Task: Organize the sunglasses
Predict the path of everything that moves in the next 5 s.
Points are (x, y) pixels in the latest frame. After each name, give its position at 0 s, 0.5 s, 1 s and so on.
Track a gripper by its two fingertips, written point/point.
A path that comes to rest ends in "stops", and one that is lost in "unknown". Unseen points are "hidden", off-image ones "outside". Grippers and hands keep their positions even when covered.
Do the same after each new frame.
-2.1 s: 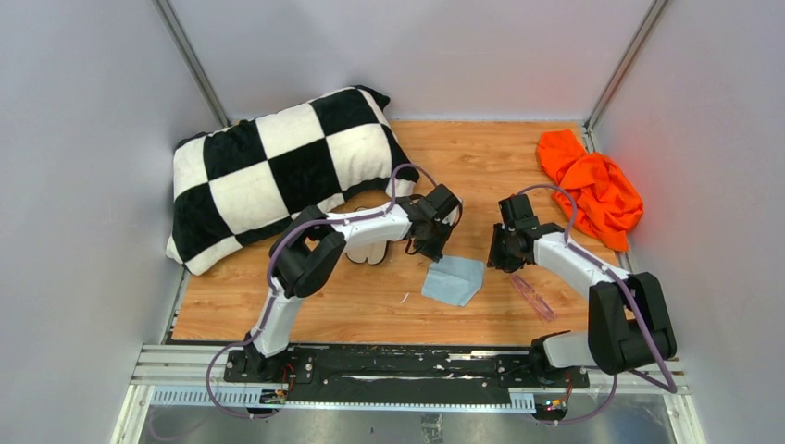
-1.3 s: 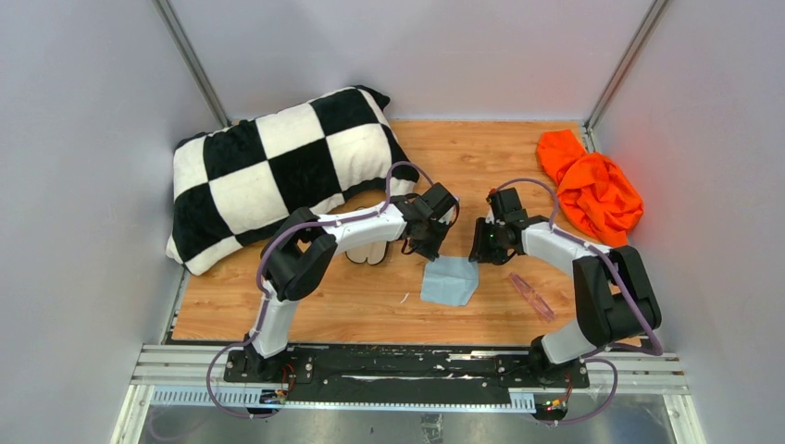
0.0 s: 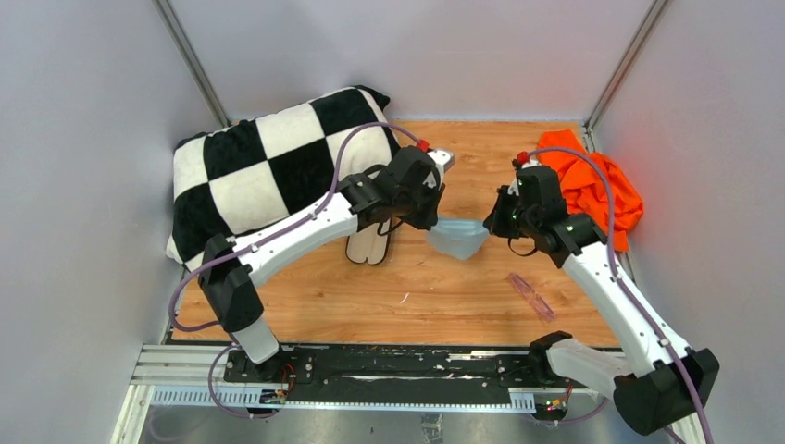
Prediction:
light blue cleaning cloth: (457, 237) (455, 285) (454, 269) (458, 258) stops
robot's left gripper: (436, 221)/(436, 221) (434, 265)/(434, 265) (434, 243)/(434, 243) (432, 224)/(446, 229) (413, 224)/(428, 229) (418, 262)/(430, 264) (421, 269)/(430, 270) (429, 268)/(433, 268) stops
robot's right gripper: (486, 222)/(486, 222) (487, 265)/(487, 265) (481, 250)/(481, 250) (480, 234)/(493, 236) (492, 243)/(503, 246) (481, 277)/(490, 281) (477, 281)/(483, 284) (477, 281)/(483, 284) (474, 278)/(479, 281) (476, 279)/(476, 279) (480, 282)/(480, 282)

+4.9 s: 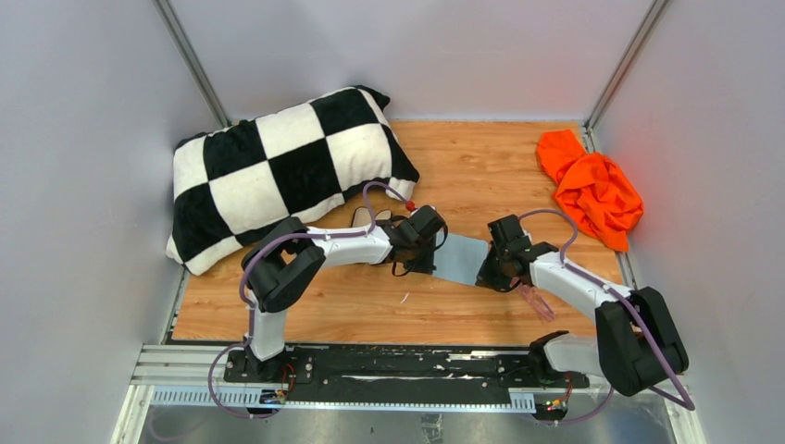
robot's left gripper: (431, 271)/(431, 271) (433, 267)/(433, 267) (436, 247)/(436, 247) (437, 247)/(437, 247) (439, 246)/(439, 246) (436, 246)/(436, 246) (430, 245)/(440, 245) (428, 235)/(438, 236) (430, 243)/(439, 243) (433, 253)/(439, 253) (437, 248)/(444, 248)
robot's right gripper: (479, 282)/(479, 282) (481, 277)/(481, 277) (480, 261)/(480, 261) (481, 257)/(481, 257) (483, 259)/(483, 259) (484, 258)/(484, 258) (482, 251)/(487, 254) (482, 245)/(484, 246) (477, 251)/(478, 252) (475, 257)/(476, 257) (473, 249)/(473, 249)

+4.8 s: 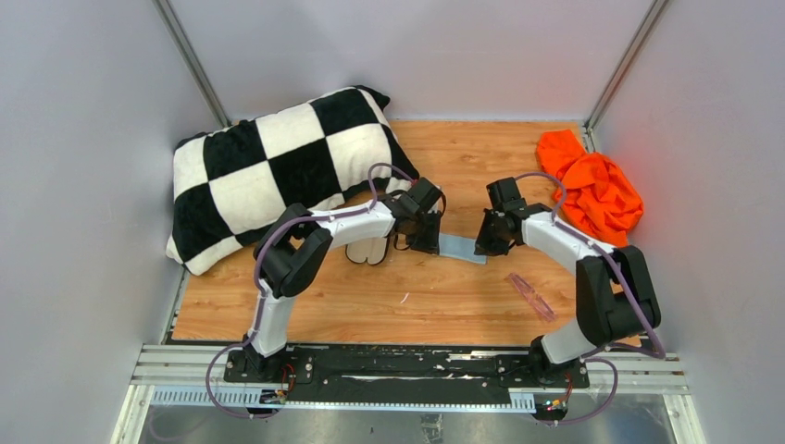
black glasses case with beige lining: (368, 235) (368, 235) (368, 235) (368, 235) (375, 233) (388, 234) (398, 241) (391, 234) (376, 218) (385, 212) (386, 211)
robot's left gripper: (432, 251)/(438, 252) (437, 250)/(444, 250) (420, 242)/(430, 243) (382, 228)/(398, 229) (394, 237)/(394, 237) (407, 242)/(407, 242) (419, 241)/(419, 241) (407, 216)/(407, 216) (382, 197)/(384, 193) (381, 197)/(389, 186) (372, 200)/(384, 194)

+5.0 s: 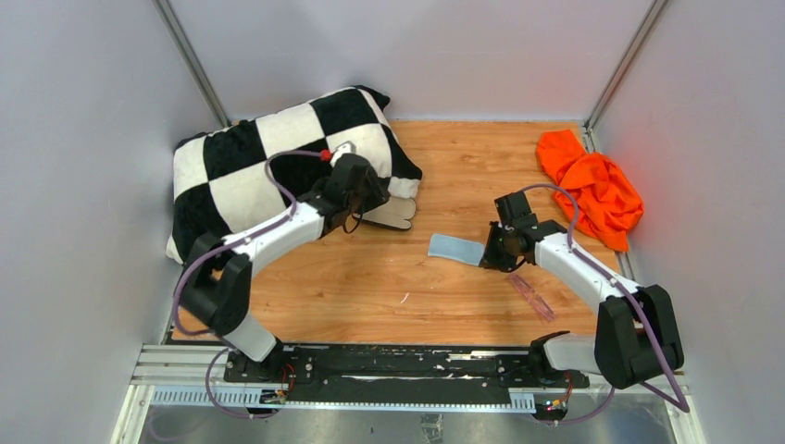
black glasses case with beige lining: (386, 211) (387, 213) (389, 230) stops
robot's left gripper: (375, 198)/(388, 193) (375, 216)/(388, 214) (394, 237)/(407, 236) (406, 224)/(420, 224) (434, 239)/(449, 240) (428, 237)/(443, 239) (427, 243)/(441, 245) (437, 246)/(442, 246) (442, 248)/(442, 248) stops
robot's right gripper: (481, 264)/(484, 265) (481, 263)/(484, 264) (480, 260)/(484, 261) (487, 255)/(492, 257) (495, 254)/(500, 256) (497, 258)/(502, 260) (497, 258)/(502, 260) (493, 261)/(501, 263) (484, 261)/(492, 264) (482, 253)/(490, 255) (482, 252)/(482, 252)

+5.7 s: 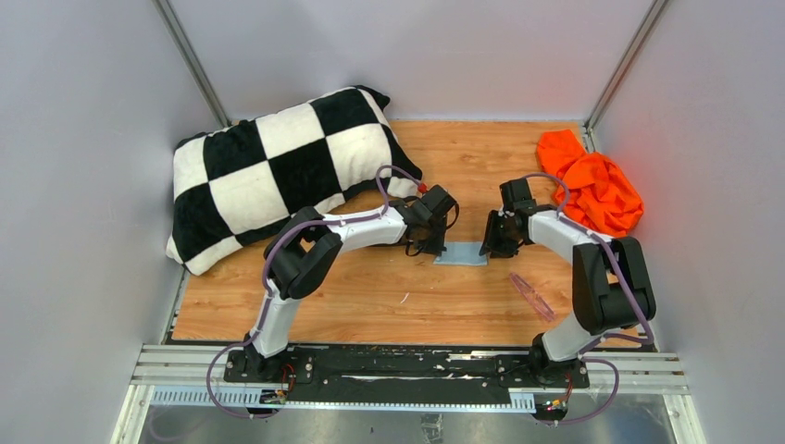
light blue cleaning cloth: (461, 253) (460, 253) (458, 252) (455, 248) (441, 235) (412, 228) (394, 235) (390, 238) stops
robot's left gripper: (440, 252)/(440, 252) (440, 252)/(440, 252) (440, 251)/(440, 251) (441, 239)/(441, 239) (432, 224)/(432, 224) (394, 224)/(394, 224) (373, 230)/(373, 230) (370, 241)/(370, 241) (369, 243)/(369, 243) stops
robot's right gripper: (481, 253)/(490, 255) (479, 252)/(480, 252) (478, 252)/(478, 252) (473, 245)/(473, 245) (462, 231)/(462, 231) (422, 219)/(422, 219) (410, 230)/(410, 230) (411, 236)/(411, 236) stops

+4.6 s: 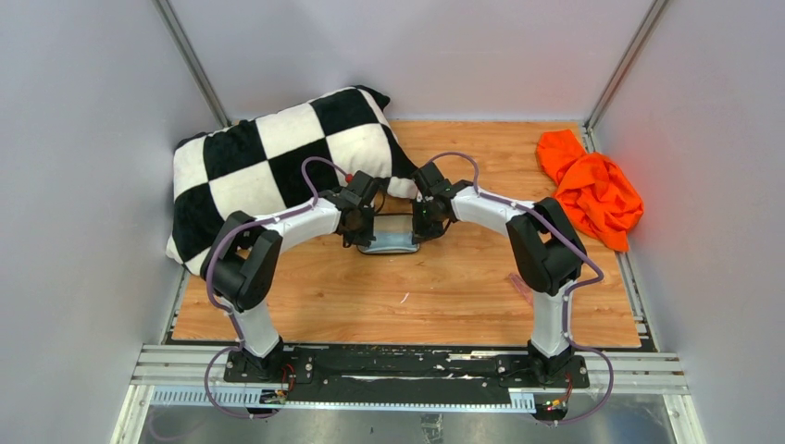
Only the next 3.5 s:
robot's left gripper: (365, 243)/(367, 243) (363, 243)/(373, 243) (357, 234)/(371, 234) (345, 229)/(360, 229) (344, 238)/(358, 236) (346, 241)/(358, 240) (354, 239)/(368, 239) (362, 247)/(376, 247)
robot's right gripper: (414, 242)/(414, 242) (413, 237)/(416, 237) (409, 236)/(419, 235) (396, 231)/(400, 230) (401, 246)/(403, 246) (431, 216)/(440, 216) (532, 239)/(551, 247) (529, 262)/(544, 278)

